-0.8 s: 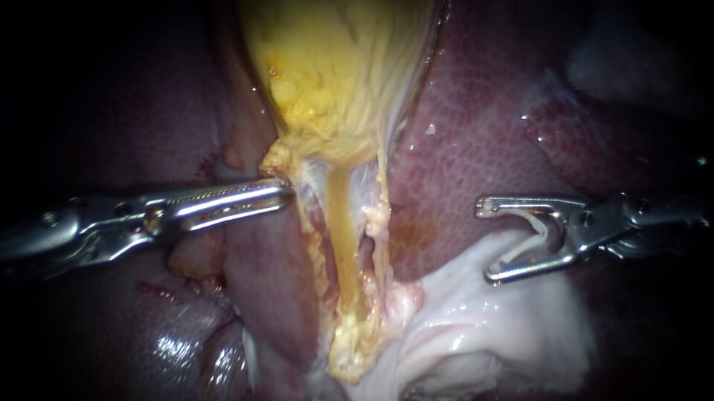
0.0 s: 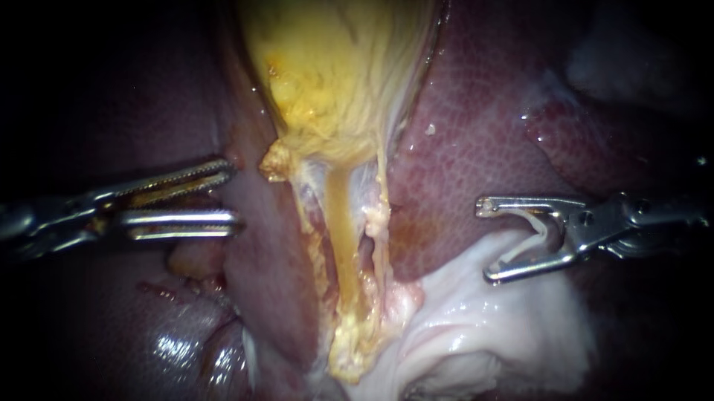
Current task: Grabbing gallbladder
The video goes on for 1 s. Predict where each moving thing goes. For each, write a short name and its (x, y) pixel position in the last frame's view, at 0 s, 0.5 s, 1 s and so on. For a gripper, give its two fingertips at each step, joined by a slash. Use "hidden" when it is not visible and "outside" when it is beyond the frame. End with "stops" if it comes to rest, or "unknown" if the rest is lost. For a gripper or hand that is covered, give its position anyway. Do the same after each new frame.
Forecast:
left gripper: (233, 166)/(238, 226) (258, 136)/(272, 203) (287, 130)/(300, 187)

